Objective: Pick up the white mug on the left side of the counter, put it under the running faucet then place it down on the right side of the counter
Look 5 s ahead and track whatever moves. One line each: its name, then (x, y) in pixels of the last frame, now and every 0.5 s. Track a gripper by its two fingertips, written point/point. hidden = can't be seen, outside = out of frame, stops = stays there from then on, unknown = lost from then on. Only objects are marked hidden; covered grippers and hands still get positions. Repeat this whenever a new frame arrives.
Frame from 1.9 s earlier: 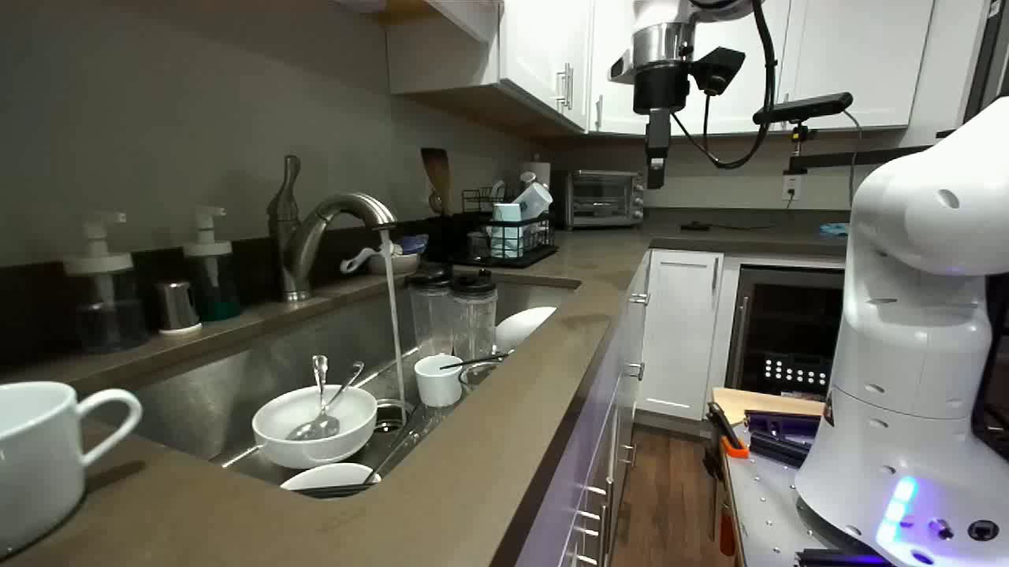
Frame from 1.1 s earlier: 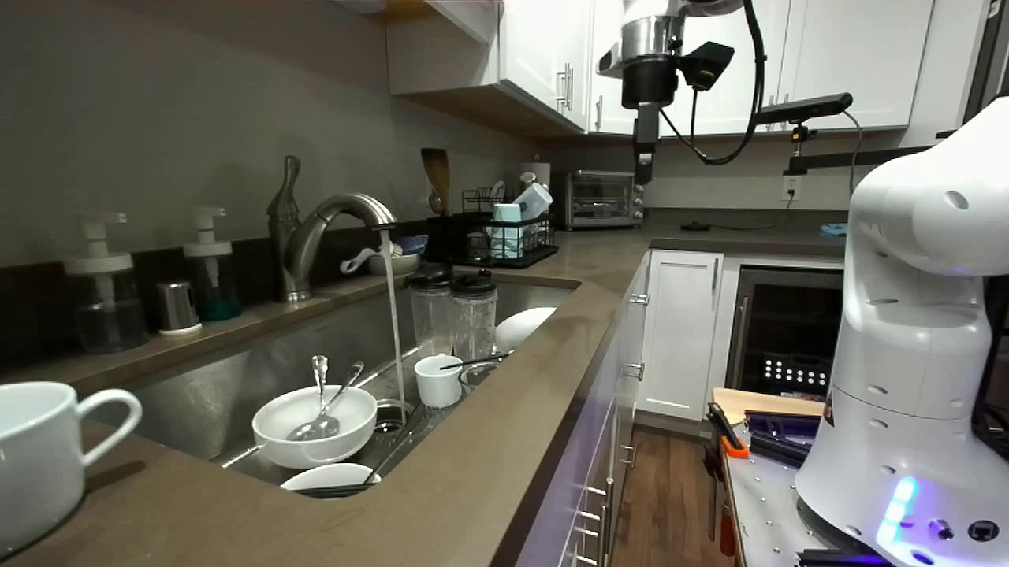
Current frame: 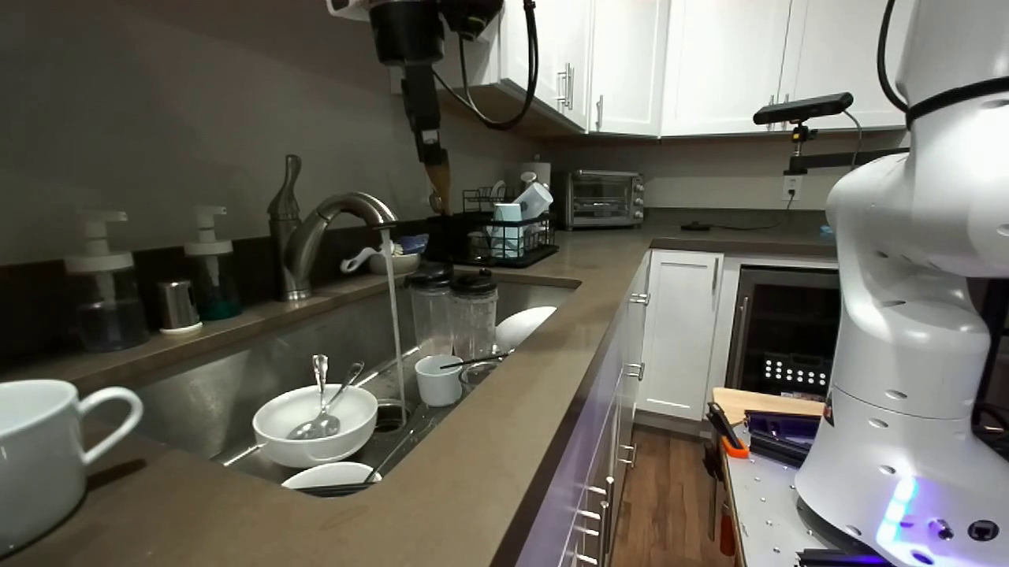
gripper: (428, 162)/(433, 167) (426, 178)/(436, 178) (418, 194)/(429, 193) (416, 201)/(433, 199) (391, 250)/(429, 247) (296, 297)/(341, 313) (204, 345)/(258, 369) (134, 365)/(191, 387) (130, 372)/(186, 393) (129, 400)/(189, 423) (102, 434)/(163, 463)

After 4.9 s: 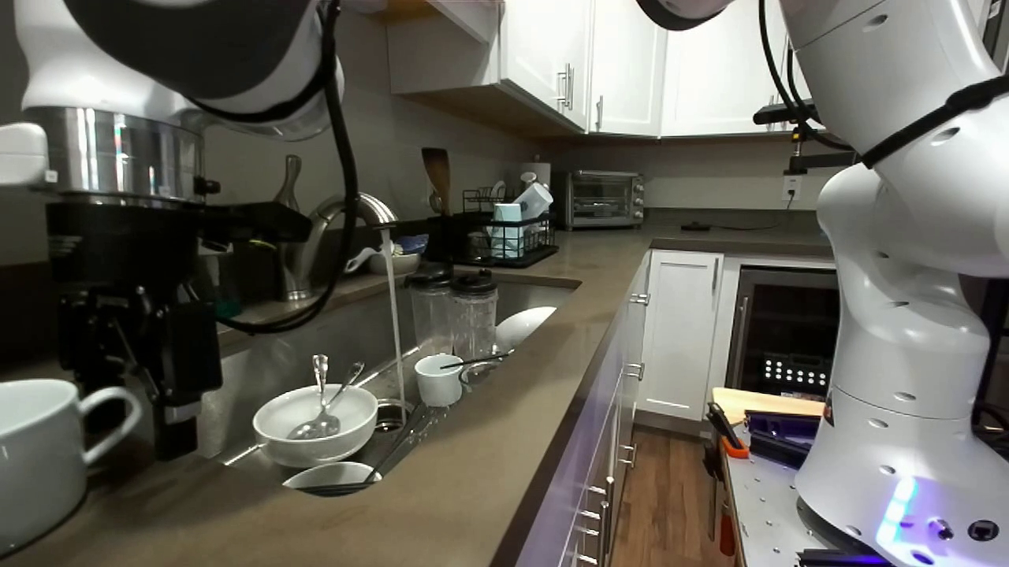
gripper: (112, 428)/(175, 454) (87, 442)/(130, 477) (86, 442)/(120, 481) (94, 465)/(110, 484) (98, 471)/(106, 481) (97, 473)/(116, 494) (93, 441)/(124, 477) (105, 450)/(120, 467) (115, 450)/(122, 459) (111, 440)/(133, 465) (99, 431)/(131, 468)

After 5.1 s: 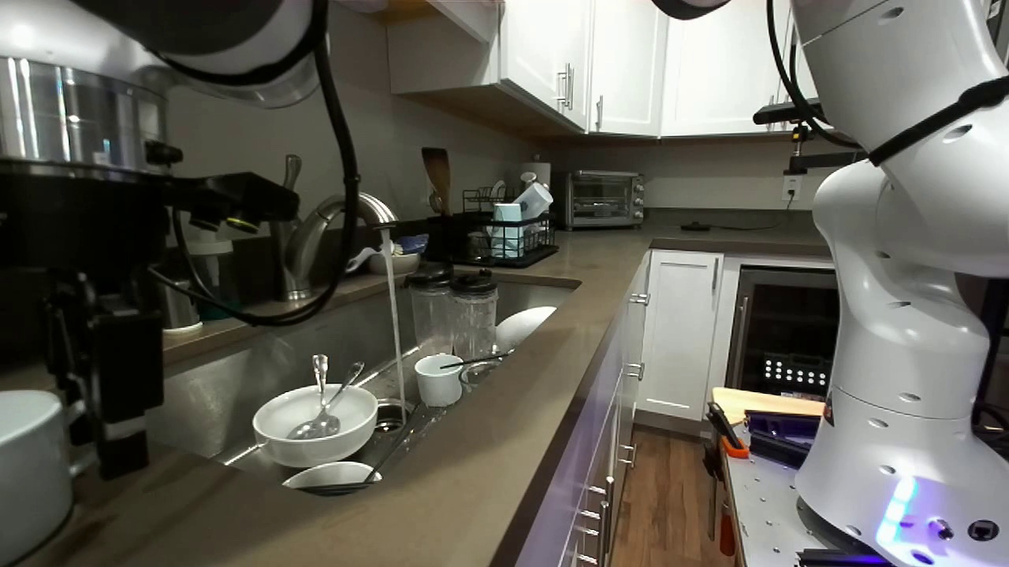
large white mug: (28, 472) (28, 472) (28, 471) (34, 441) (60, 399) (137, 360) (235, 333) (281, 310) (289, 303) (292, 306) (326, 313)
gripper: (98, 438)/(125, 469) (107, 457)/(116, 467) (108, 456)/(114, 464) (123, 427)/(131, 433) (159, 380)/(166, 386) (243, 353)/(248, 358) (322, 344)/(326, 348) (355, 316)/(358, 319) (355, 316)/(357, 319) (355, 316)/(357, 319) (380, 327)/(382, 329)

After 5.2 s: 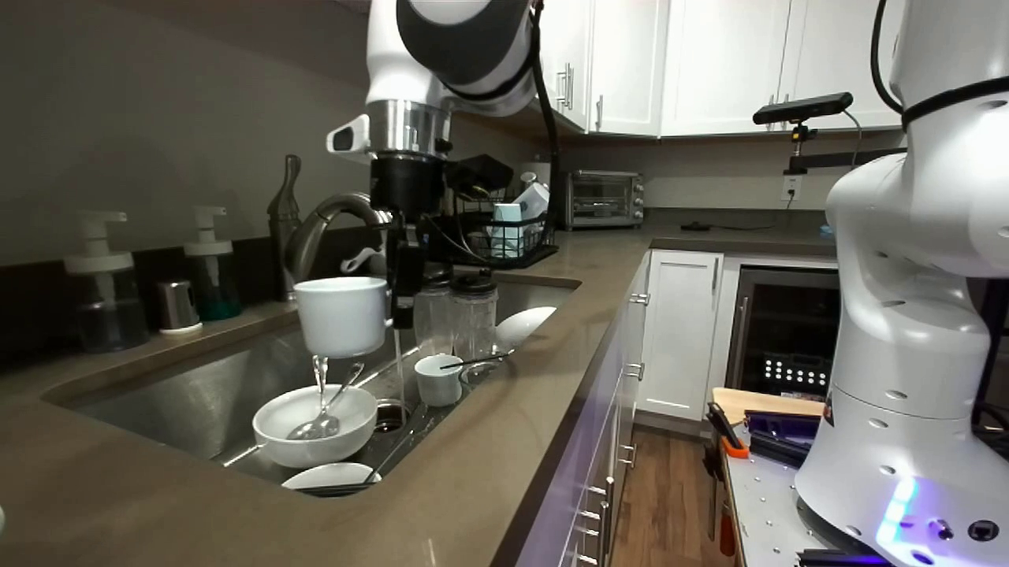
large white mug: (345, 317) (402, 313) (434, 309) (436, 293) (423, 279) (410, 265) (406, 263) (411, 272) (416, 281) (420, 297) (414, 298)
gripper: (400, 326)/(402, 329) (452, 322)/(452, 324) (489, 328)/(488, 330) (482, 302)/(481, 304) (450, 270)/(448, 272) (445, 274)/(443, 276) (445, 274)/(443, 276) (447, 282)/(445, 283) (455, 293)/(452, 295) (461, 310)/(459, 312) (452, 309)/(449, 311)

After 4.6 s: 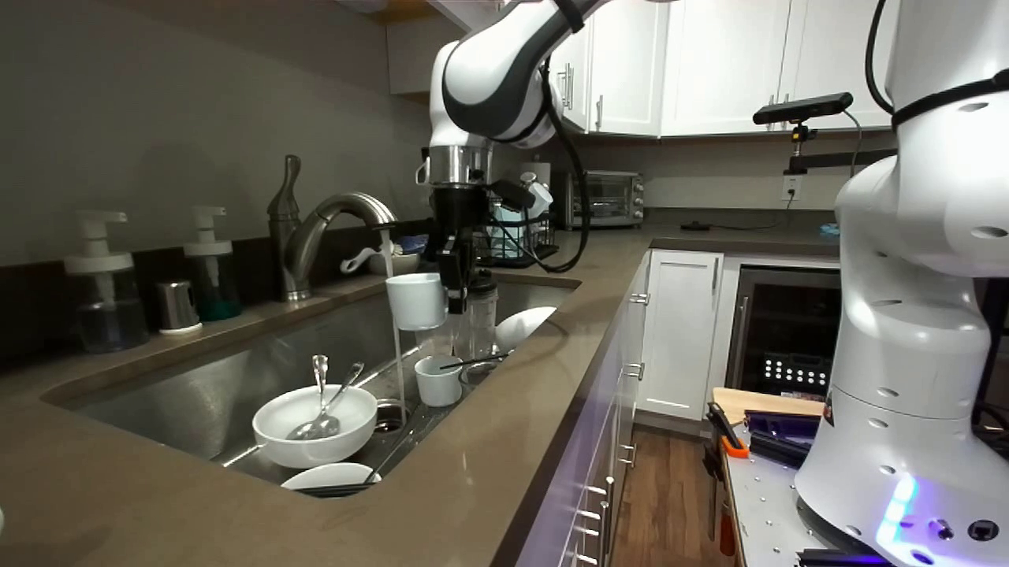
large white mug: (421, 301) (412, 298) (410, 301) (410, 301) (410, 301) (410, 301) (410, 301) (411, 304) (418, 311) (428, 313) (441, 311)
gripper: (460, 311)/(457, 313) (450, 308)/(447, 310) (448, 311)/(445, 313) (448, 311)/(445, 314) (448, 311)/(445, 314) (448, 311)/(445, 314) (448, 311)/(445, 314) (448, 312)/(445, 314) (450, 314)/(447, 317) (481, 325)/(478, 328) (487, 319)/(484, 321)

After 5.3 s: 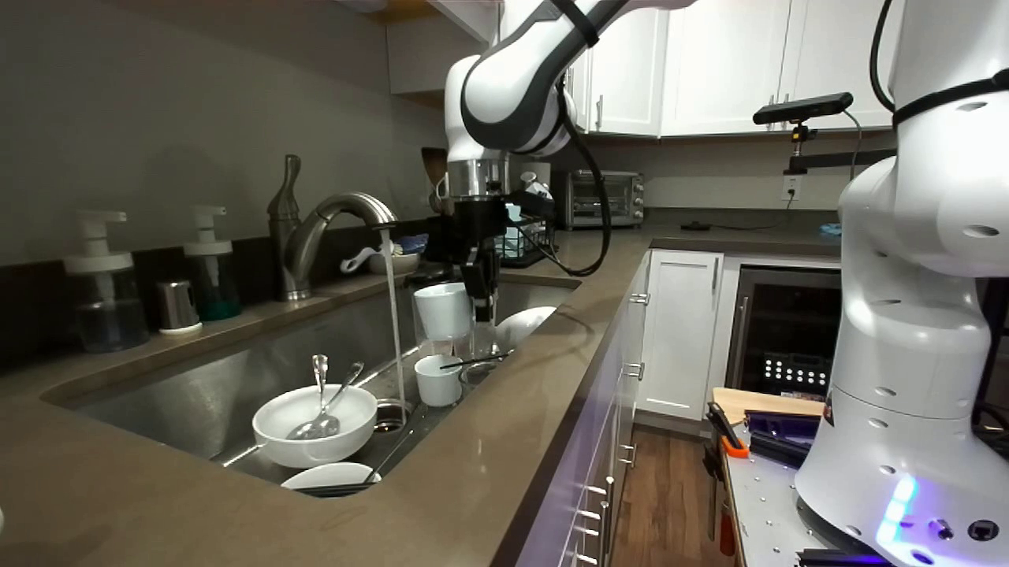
large white mug: (448, 310) (448, 310) (448, 310) (448, 310) (449, 311) (459, 312) (475, 289) (488, 266) (503, 255) (513, 253) (524, 252)
gripper: (487, 319)/(484, 321) (487, 319)/(484, 321) (487, 319)/(484, 321) (487, 319)/(484, 321) (487, 319)/(484, 321) (497, 321)/(494, 324) (511, 300)/(508, 301) (520, 277)/(517, 278) (531, 260)/(527, 261) (534, 251)/(529, 252) (545, 264)/(540, 264)

